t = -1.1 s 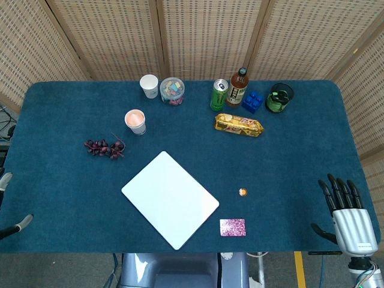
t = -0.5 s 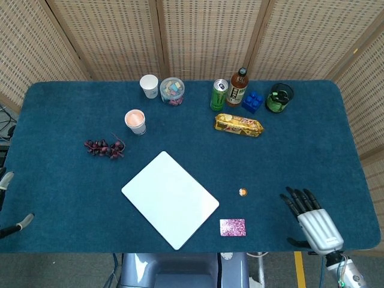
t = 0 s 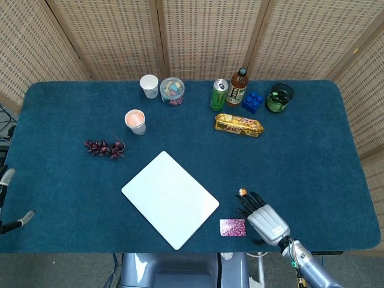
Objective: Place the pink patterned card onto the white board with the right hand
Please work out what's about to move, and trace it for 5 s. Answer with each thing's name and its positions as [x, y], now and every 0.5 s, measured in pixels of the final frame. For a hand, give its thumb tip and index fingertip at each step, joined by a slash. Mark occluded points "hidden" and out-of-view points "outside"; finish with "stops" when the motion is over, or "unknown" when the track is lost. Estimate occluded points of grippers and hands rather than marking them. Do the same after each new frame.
pink patterned card: [232, 227] [232, 227] [232, 227] [232, 227] [230, 226] [226, 220] [208, 209] [185, 199] stops
right robot hand: [253, 241]/[237, 210] [245, 242]/[231, 213] [238, 238]/[227, 212] [236, 238]/[227, 212] [234, 235]/[226, 212] [230, 229]/[223, 207] [215, 219]/[203, 193] [194, 211]/[178, 178] [224, 197]/[213, 167] [246, 194]/[242, 175] [244, 197]/[241, 182]

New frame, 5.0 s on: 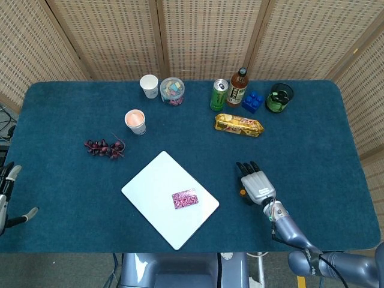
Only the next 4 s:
small round orange magnet: [243, 192] [243, 192] [243, 193] [235, 192] [221, 190] [196, 196] [191, 198] stops
right robot hand: [244, 197]/[241, 182] [244, 197]/[241, 184] [244, 197]/[241, 187] [235, 196]/[232, 185] [221, 195]/[217, 182] [198, 202]/[192, 189] [193, 204]/[187, 189] [193, 205]/[179, 168] [233, 184]/[224, 142]

